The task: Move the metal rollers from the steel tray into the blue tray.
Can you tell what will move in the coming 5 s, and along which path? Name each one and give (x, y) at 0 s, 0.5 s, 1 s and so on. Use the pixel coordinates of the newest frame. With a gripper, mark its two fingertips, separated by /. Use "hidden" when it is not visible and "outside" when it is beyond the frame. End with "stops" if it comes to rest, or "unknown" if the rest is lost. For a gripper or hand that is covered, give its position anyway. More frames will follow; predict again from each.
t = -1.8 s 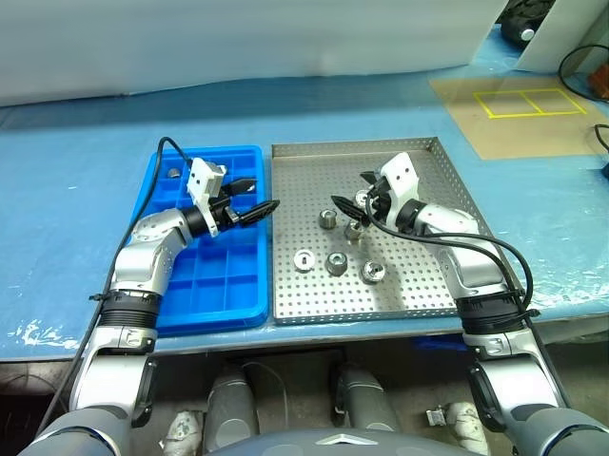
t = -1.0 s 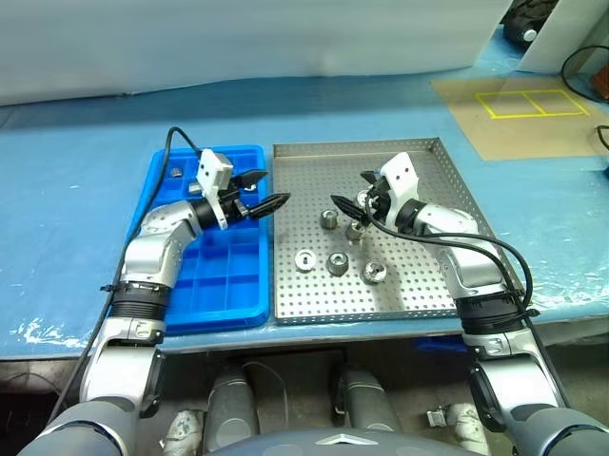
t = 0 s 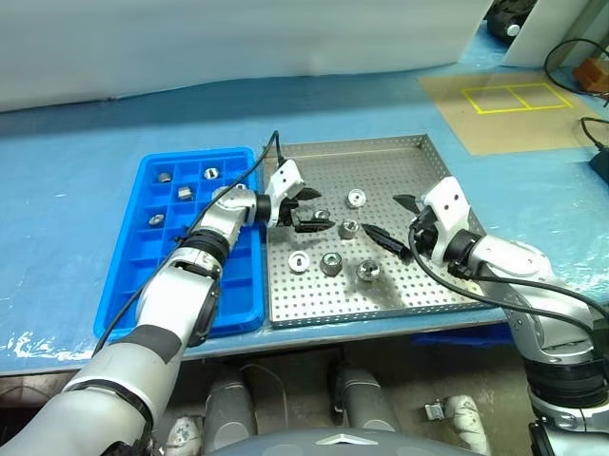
left gripper: (322, 195)/(335, 223) (318, 197)/(336, 222) (320, 202)/(335, 224) (323, 209)/(335, 230) (324, 212)/(334, 230) (323, 211)/(332, 227) (323, 209)/(331, 225) stops
right gripper: (392, 198)/(362, 224) (395, 201)/(363, 228) (399, 200)/(365, 227) (402, 199)/(368, 225) (405, 196)/(370, 222) (397, 196)/(364, 222) (379, 205)/(348, 229) (361, 213)/(332, 237) (355, 211)/(327, 235) (351, 209)/(328, 226) (347, 208)/(328, 221)

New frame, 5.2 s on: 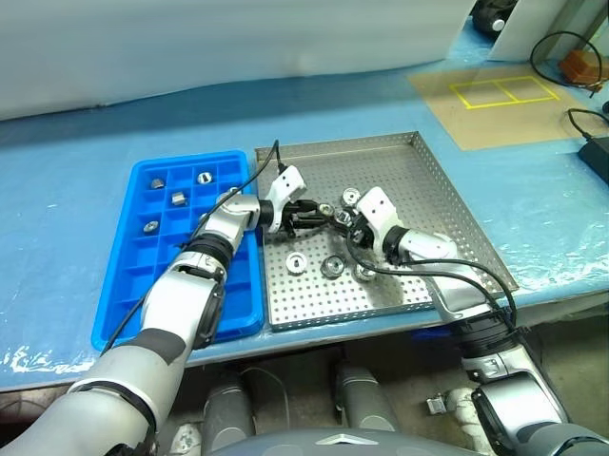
metal roller: (324, 213) (327, 208) (315, 201) (308, 205) (314, 209) (314, 209) (314, 214) (315, 227) (315, 228) (321, 228) (326, 227)
metal roller: (342, 219) (346, 212) hidden (398, 195) (369, 201) (386, 218) (386, 211) (383, 212) (383, 212) hidden hidden
metal roller: (364, 271) (368, 272) (383, 256) (381, 246) (385, 249) (386, 248) (386, 248) (386, 247) (386, 247) (391, 250) (396, 253)
left gripper: (321, 204)/(328, 221) (327, 201)/(337, 214) (317, 197)/(324, 207) (309, 200)/(315, 212) (314, 202)/(322, 216) (314, 203)/(321, 217) (312, 206)/(320, 223) (313, 217)/(318, 237) (311, 210)/(317, 239) (317, 208)/(325, 237) (322, 207)/(334, 234)
right gripper: (346, 208)/(328, 220) (344, 199)/(337, 219) (390, 177)/(384, 187) (402, 184)/(386, 197) (373, 191)/(357, 202) (393, 210)/(375, 222) (396, 203)/(378, 211) (396, 200)/(379, 201) (396, 200)/(379, 200) (378, 205)/(364, 216) (361, 209)/(349, 231)

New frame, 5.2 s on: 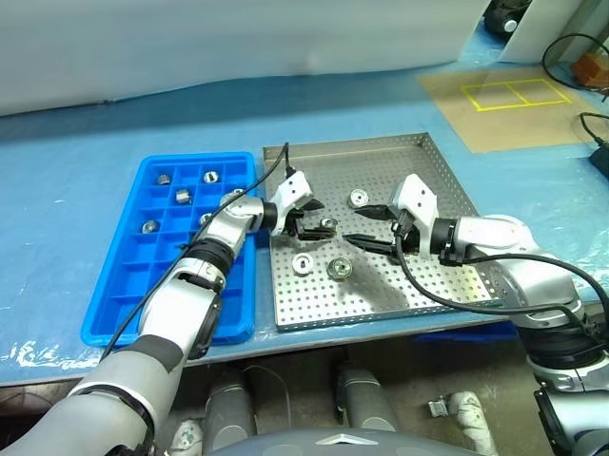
metal roller: (328, 227) (324, 227) (323, 226) (282, 211) (231, 193) (208, 210) (190, 229) (172, 248) hidden hidden (137, 271)
metal roller: (398, 255) (395, 254) (392, 253) (402, 255) (414, 257) hidden hidden hidden hidden (407, 255) (393, 251)
metal roller: (303, 264) (300, 264) (299, 263) (305, 263) (313, 262) (322, 262) (325, 262) (327, 262) (321, 261) (309, 260) (299, 260)
metal roller: (340, 269) (337, 268) (336, 268) (343, 268) (351, 269) (359, 270) (362, 271) (365, 272) (358, 270) (346, 266) (336, 264)
blue compartment tray: (185, 243) (182, 244) (181, 245) (190, 241) (201, 236) (212, 231) (216, 229) (220, 227) (211, 230) (196, 235) (183, 240)
left gripper: (324, 206)/(337, 233) (330, 216)/(339, 242) (331, 217)/(339, 235) (290, 201)/(298, 220) (238, 180)/(247, 203) (212, 195)/(226, 217) (187, 210)/(206, 234) (162, 225)/(186, 250) (233, 208)/(246, 238) (309, 199)/(313, 232) (346, 193)/(351, 223)
right gripper: (354, 211)/(343, 237) (360, 209)/(347, 234) (361, 209)/(347, 234) (334, 198)/(322, 223) (302, 183)/(292, 210) (281, 186)/(275, 215) (272, 189)/(268, 218) (264, 191)/(262, 221) (302, 187)/(295, 215) (346, 187)/(332, 213) (372, 193)/(354, 218)

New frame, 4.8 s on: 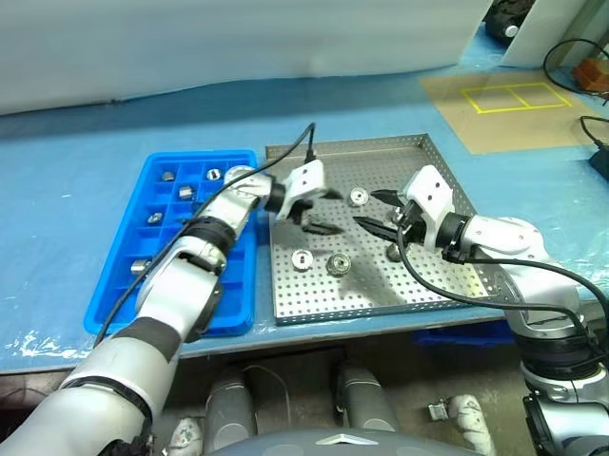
metal roller: (141, 267) (132, 276) hidden hidden hidden hidden (126, 281) hidden hidden hidden hidden
metal roller: (398, 214) (392, 212) (389, 211) (394, 213) (390, 211) (387, 210) (386, 210) hidden hidden hidden hidden
metal roller: (396, 252) (389, 250) (387, 249) (392, 251) (388, 249) (385, 248) (384, 248) (401, 253) (414, 257) (407, 254) (407, 255)
metal roller: (302, 259) (296, 260) (294, 261) (298, 260) (295, 260) (295, 256) (307, 247) (274, 219) (276, 218) (296, 210) (295, 211)
metal roller: (338, 264) (332, 264) (330, 265) (334, 265) (331, 265) (329, 262) (329, 253) (295, 219) (297, 217) (316, 209) (315, 209)
blue compartment tray: (187, 238) (178, 243) (175, 245) (181, 242) (176, 244) (174, 245) (172, 247) (188, 240) (201, 235) (193, 237) (194, 237)
left gripper: (344, 197)/(344, 231) (350, 187)/(361, 211) (315, 214)/(310, 246) (303, 246)/(288, 279) (309, 254)/(297, 284) (309, 250)/(299, 271) (319, 239)/(312, 260) (284, 208)/(284, 230) (286, 207)/(286, 227) (305, 200)/(304, 221) (304, 201)/(304, 222)
right gripper: (370, 193)/(353, 218) (375, 194)/(356, 218) (376, 200)/(357, 223) (365, 203)/(347, 226) (367, 208)/(348, 230) (368, 208)/(349, 231) (365, 201)/(347, 224) (335, 189)/(320, 213) (320, 188)/(308, 213) (323, 192)/(310, 215) (320, 194)/(312, 213)

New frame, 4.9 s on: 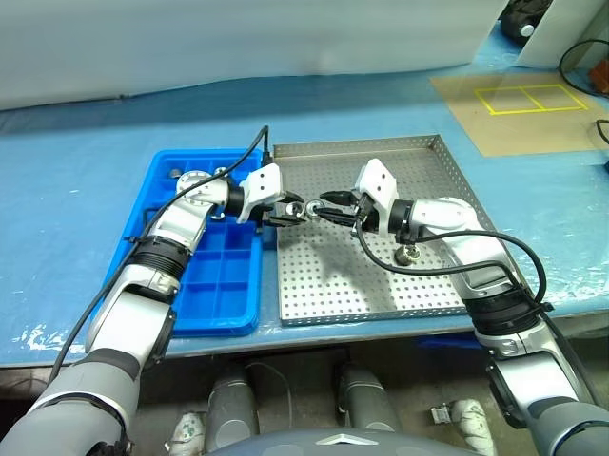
metal roller: (295, 211) (294, 211) (296, 211) (298, 210) (300, 209) (302, 207) (300, 204) (301, 206) (302, 210) (304, 213) (251, 222)
metal roller: (315, 209) (315, 210) (316, 210) (318, 209) (321, 207) (338, 190) (340, 195) (352, 211) (364, 229) (374, 244) (375, 246)
left gripper: (304, 200)/(304, 221) (304, 201)/(304, 222) (305, 200)/(305, 222) (308, 199)/(307, 221) (310, 199)/(309, 220) (312, 198)/(315, 217) (310, 195)/(314, 213) (311, 197)/(315, 216) (311, 200)/(316, 219) (314, 203)/(318, 222) (261, 210)/(265, 231)
right gripper: (319, 196)/(313, 211) (324, 188)/(308, 223) (326, 192)/(308, 224) (325, 195)/(309, 221) (324, 198)/(310, 219) (339, 176)/(332, 198) (344, 184)/(327, 203) (351, 196)/(332, 220) (357, 207)/(337, 235) (360, 203)/(339, 234) (322, 195)/(308, 230)

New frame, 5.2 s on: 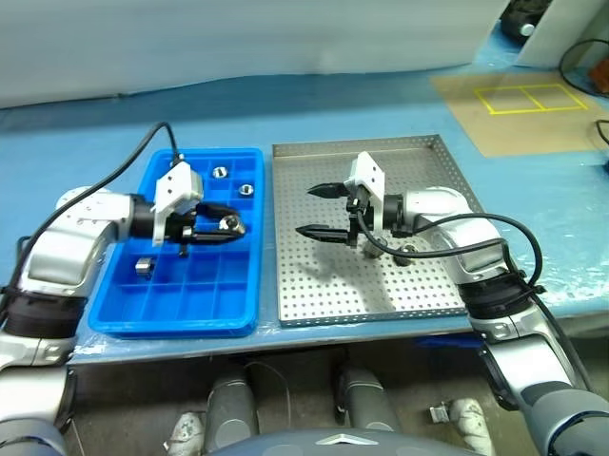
metal roller: (145, 266) (171, 246) (177, 244) (180, 242) hidden hidden hidden hidden hidden (130, 277) (126, 280)
metal roller: (230, 225) (169, 250) (171, 262) (188, 247) (201, 221) (201, 219) hidden hidden hidden (167, 246) (164, 249)
metal roller: (375, 247) hidden hidden hidden hidden hidden hidden (377, 248) (367, 245) (358, 242) (355, 241)
blue compartment tray: (193, 237) (218, 228) (224, 226) (224, 225) (220, 225) (217, 226) (210, 229) (197, 233) (186, 239) (175, 245) (171, 247)
left gripper: (240, 213)/(244, 235) (178, 237)/(186, 256) (177, 249)/(186, 269) (194, 234)/(202, 253) (205, 210)/(215, 226) (222, 202)/(234, 220) (272, 187)/(284, 211) (320, 188)/(330, 216) (342, 208)/(351, 235) (361, 225)/(369, 251) (364, 229)/(374, 254)
right gripper: (307, 192)/(295, 229) (238, 196)/(241, 239) (235, 201)/(237, 246) (241, 202)/(243, 246) (250, 200)/(250, 243) (267, 197)/(263, 239) (298, 189)/(288, 228) (338, 186)/(321, 223) (365, 195)/(341, 229) (387, 202)/(357, 234) (391, 204)/(361, 236)

